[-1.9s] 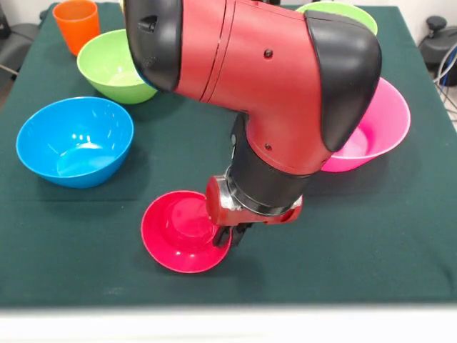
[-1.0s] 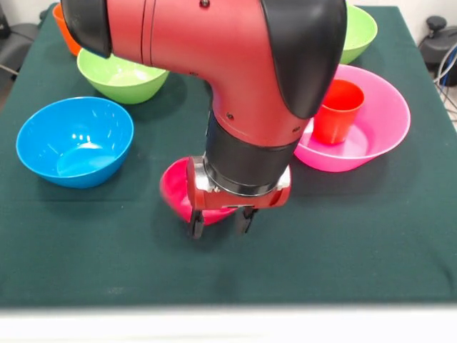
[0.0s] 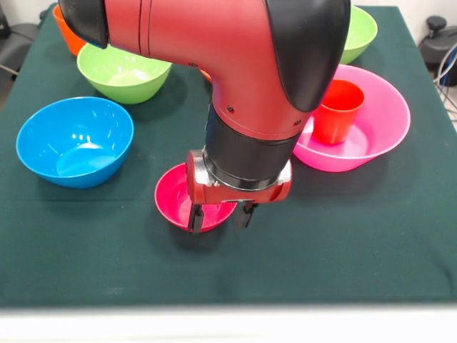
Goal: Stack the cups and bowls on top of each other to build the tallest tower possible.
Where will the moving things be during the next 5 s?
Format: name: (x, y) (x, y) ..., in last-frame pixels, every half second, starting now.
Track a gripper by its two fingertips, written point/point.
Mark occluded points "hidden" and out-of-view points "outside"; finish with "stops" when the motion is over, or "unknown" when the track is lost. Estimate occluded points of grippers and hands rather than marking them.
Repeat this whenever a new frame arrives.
small crimson bowl: (196, 197) (196, 197) (196, 197) (196, 197) (196, 197) (199, 196) (195, 196) (191, 198) (200, 199) (223, 198) (224, 197)
gripper: (239, 232)/(205, 234) (240, 210)/(207, 212) (241, 205)/(209, 207) (249, 200)/(218, 203) (246, 207)/(216, 209) (248, 208)/(219, 211) (235, 209)/(231, 209) (232, 208)/(232, 208) (233, 206)/(233, 206) (256, 205)/(256, 205) (258, 207)/(258, 207)

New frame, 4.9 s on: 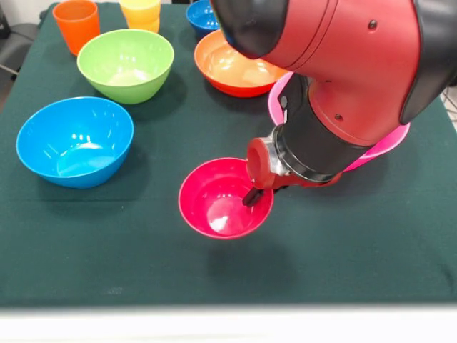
small crimson bowl: (226, 198) (215, 195) (224, 186) (239, 141) (230, 94) (233, 88) (243, 85) (271, 70) (307, 60) (330, 57) (326, 62)
gripper: (258, 207)/(258, 207) (247, 206)/(247, 206) (259, 198)/(259, 198) (288, 171)/(288, 171) (281, 114)/(281, 114) (274, 103)/(274, 103) (281, 101)/(281, 101) (298, 87)/(298, 87) (331, 76)/(331, 76) (357, 72)/(357, 72) (351, 79)/(351, 79)

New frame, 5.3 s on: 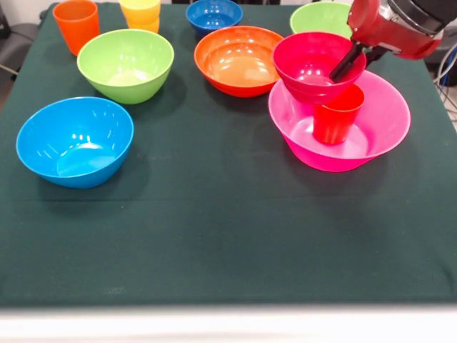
small crimson bowl: (319, 67) (316, 75) (320, 74) (336, 64) (339, 43) (332, 25) (331, 24) (341, 26) (341, 29) (337, 37) (330, 44)
gripper: (343, 83)/(343, 83) (336, 91)/(336, 91) (337, 91)/(337, 91) (352, 84)/(352, 84) (363, 61)/(363, 61) (352, 39)/(352, 39) (352, 41)/(352, 41) (362, 42)/(362, 42) (361, 45)/(361, 45) (358, 54)/(358, 54) (351, 61)/(351, 61)

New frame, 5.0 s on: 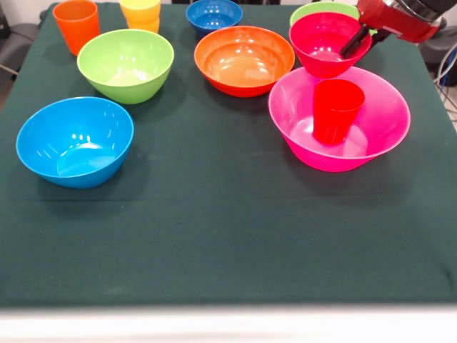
small crimson bowl: (330, 44) (328, 46) (331, 49) (333, 59) (333, 63) (338, 62) (342, 66) (344, 76) (343, 76) (342, 70) (341, 70)
gripper: (350, 61)/(350, 61) (347, 64)/(347, 64) (349, 66)/(349, 66) (352, 77)/(352, 77) (350, 82)/(350, 82) (356, 80)/(356, 80) (365, 80)/(362, 79) (375, 83)/(353, 76) (375, 83)/(353, 76) (365, 80)/(365, 80) (365, 80)/(365, 80)

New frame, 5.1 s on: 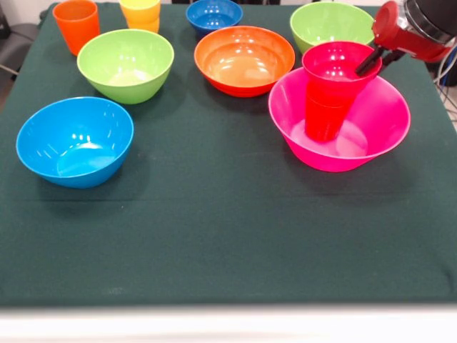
small crimson bowl: (341, 70) (342, 69) (342, 64) (340, 67) (335, 79) (332, 79) (326, 80) (329, 80) (333, 80) (328, 82) (323, 83)
gripper: (365, 80)/(365, 80) (365, 79)/(365, 79) (369, 75)/(369, 75) (374, 71)/(363, 67) (378, 74)/(355, 65) (375, 76)/(359, 70) (366, 75)/(366, 75) (364, 75)/(364, 75) (374, 80)/(350, 71) (373, 79)/(349, 70) (363, 71)/(363, 71)

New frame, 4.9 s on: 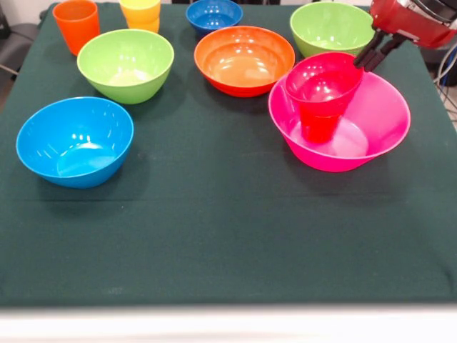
small crimson bowl: (324, 84) (316, 81) (300, 79) (284, 79) (284, 83) (287, 86) (289, 85) (295, 72) (310, 59) (317, 63) (317, 66)
red cup: (321, 111) (320, 110) (323, 110) (324, 109) (316, 107) stops
gripper: (364, 73)/(363, 73) (357, 69)/(357, 69) (344, 68)/(344, 68) (320, 68)/(320, 68) (321, 76)/(321, 76) (328, 88)/(328, 88) (328, 87)/(328, 87) (335, 63)/(335, 63) (356, 39)/(356, 39) (361, 45)/(361, 45) (360, 53)/(360, 53)

